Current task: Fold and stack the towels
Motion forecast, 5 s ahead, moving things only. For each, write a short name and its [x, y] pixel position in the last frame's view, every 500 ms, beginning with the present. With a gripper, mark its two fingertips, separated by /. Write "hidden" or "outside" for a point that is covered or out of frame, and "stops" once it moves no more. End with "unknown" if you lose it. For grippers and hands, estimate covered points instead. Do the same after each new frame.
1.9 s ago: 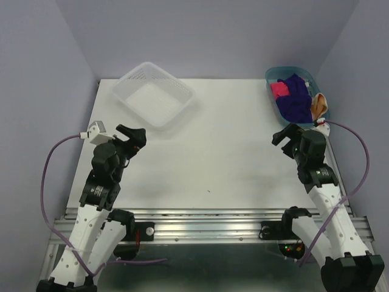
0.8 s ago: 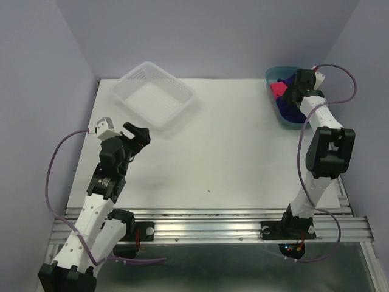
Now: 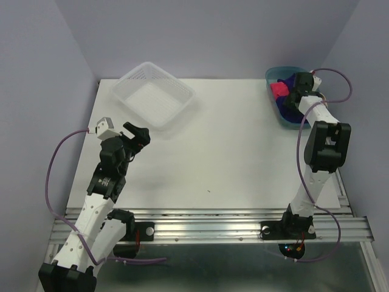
purple towel: [294, 101] [296, 94] [295, 81] [252, 128] [236, 147] [237, 148] [237, 148] [235, 148] [231, 147] [224, 146] [224, 143]
robot's left gripper: [131, 139]/[146, 129] [131, 139]/[147, 129] [134, 139]/[149, 130] [138, 138]/[153, 130] [154, 143]/[170, 136] [177, 148]/[194, 143] [184, 143]/[199, 140] [197, 140]/[197, 140] [184, 115]/[184, 115] [163, 115]/[163, 115] [179, 87]/[179, 87]
robot's right gripper: [292, 106]/[300, 110] [305, 91]/[305, 91] [304, 38]/[304, 38] [264, 91]/[264, 91] [266, 135]/[284, 145] [267, 159]/[285, 171] [268, 166]/[283, 177] [271, 168]/[271, 168] [290, 145]/[290, 145] [298, 138]/[298, 138] [276, 152]/[276, 152]

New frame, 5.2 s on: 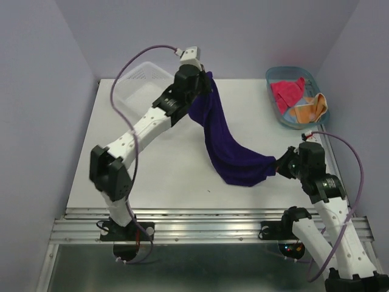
purple towel: [226, 141] [246, 145] [246, 144] [246, 144] [244, 144] [237, 147] [235, 156] [235, 156] [235, 156] [235, 156] [234, 159]
robot's left gripper: [209, 80]/[209, 80] [224, 109]/[242, 113] [218, 161]/[236, 166] [224, 173]/[242, 177] [232, 166]/[232, 166] [196, 155]/[203, 155] [185, 170]/[204, 170] [194, 178]/[210, 177] [204, 182]/[215, 182] [208, 182]/[208, 182] [202, 184]/[202, 184]
robot's right gripper: [273, 163]/[273, 163] [275, 164]/[275, 165] [274, 164]/[275, 165] [272, 163]/[273, 163] [269, 162]/[270, 162] [253, 173]/[254, 173] [251, 172]/[266, 181] [251, 179]/[266, 188] [252, 180]/[266, 189] [250, 186]/[262, 193] [246, 190]/[258, 195]

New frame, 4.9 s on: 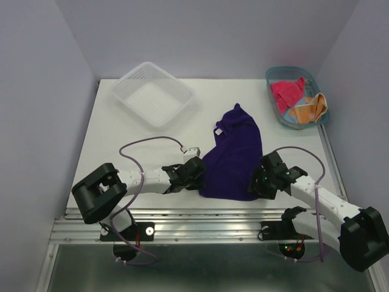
purple towel: [234, 159] [234, 158] [217, 130] [229, 149] [227, 148] [227, 138] [228, 129] [227, 125] [226, 130] [225, 142] [225, 147]
robot's left gripper: [202, 184]/[202, 184] [201, 180]/[201, 180] [199, 94]/[199, 94] [185, 101]/[185, 101] [189, 115]/[189, 115] [200, 101]/[200, 101] [198, 82]/[198, 82] [206, 75]/[206, 75] [203, 88]/[203, 88] [200, 112]/[200, 112] [197, 135]/[197, 135]
robot's right gripper: [247, 190]/[260, 195] [248, 190]/[248, 190] [263, 115]/[263, 115] [281, 109]/[281, 109] [290, 126]/[290, 126] [279, 103]/[279, 103] [260, 85]/[260, 85] [263, 86]/[263, 86] [260, 91]/[260, 91] [259, 120]/[259, 120] [255, 141]/[255, 141]

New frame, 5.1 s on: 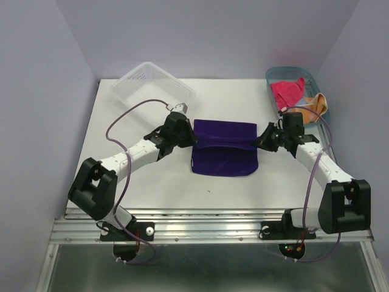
robot's left gripper: [197, 139]/[197, 139] [196, 155]/[196, 155] [193, 165]/[196, 164] [188, 162]/[198, 161] [197, 174]/[205, 174] [198, 176]/[198, 176] [195, 174]/[195, 174] [198, 175]/[202, 175] [202, 174]/[202, 174] [199, 175]/[199, 175] [198, 172]/[198, 172]
robot's right gripper: [255, 144]/[255, 144] [254, 160]/[254, 160] [253, 169]/[255, 170] [251, 166]/[264, 172] [252, 166]/[265, 173] [252, 166]/[264, 173] [251, 169]/[263, 175] [251, 169]/[263, 175] [251, 168]/[263, 174] [253, 171]/[261, 175] [254, 174]/[254, 174]

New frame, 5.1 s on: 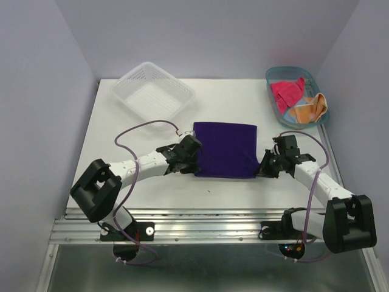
purple towel: [226, 150] [223, 151] [222, 155] [222, 155] [222, 155] [222, 155] [222, 155] [221, 150] [220, 146] [220, 152] [219, 161]
robot's left gripper: [197, 170]/[197, 170] [190, 168]/[190, 168] [182, 175]/[191, 174] [185, 142]/[197, 140] [190, 129]/[200, 128] [189, 127]/[198, 126] [195, 129]/[197, 129] [197, 124]/[197, 124] [193, 120]/[193, 120] [189, 132]/[189, 132] [187, 152]/[187, 152]
robot's right gripper: [253, 174]/[254, 174] [249, 174]/[249, 174] [247, 180]/[258, 184] [244, 150]/[258, 154] [248, 137]/[259, 140] [251, 132]/[260, 134] [253, 132]/[259, 133] [255, 128]/[255, 128] [253, 124]/[253, 124] [254, 135]/[254, 135] [253, 152]/[253, 152]

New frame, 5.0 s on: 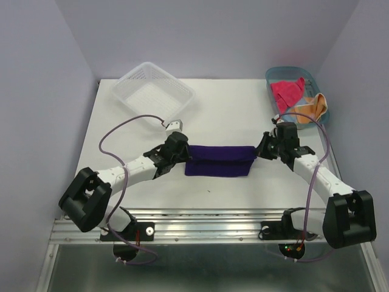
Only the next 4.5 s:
purple towel: [219, 161] [219, 162] [219, 164] [219, 164] [219, 165] [219, 167] [220, 167] [219, 166] [210, 158] [186, 135]
robot's left gripper: [187, 152]/[187, 152] [186, 160]/[187, 160] [174, 167]/[192, 163] [191, 145]/[209, 142] [188, 176]/[205, 175] [176, 167]/[193, 162] [181, 167]/[197, 165] [196, 161]/[196, 161] [185, 140]/[185, 140] [171, 116]/[171, 116]
robot's right gripper: [253, 152]/[253, 152] [248, 169]/[254, 170] [244, 165]/[259, 170] [233, 156]/[247, 160] [233, 175]/[247, 178] [238, 170]/[253, 173] [239, 170]/[256, 173] stops

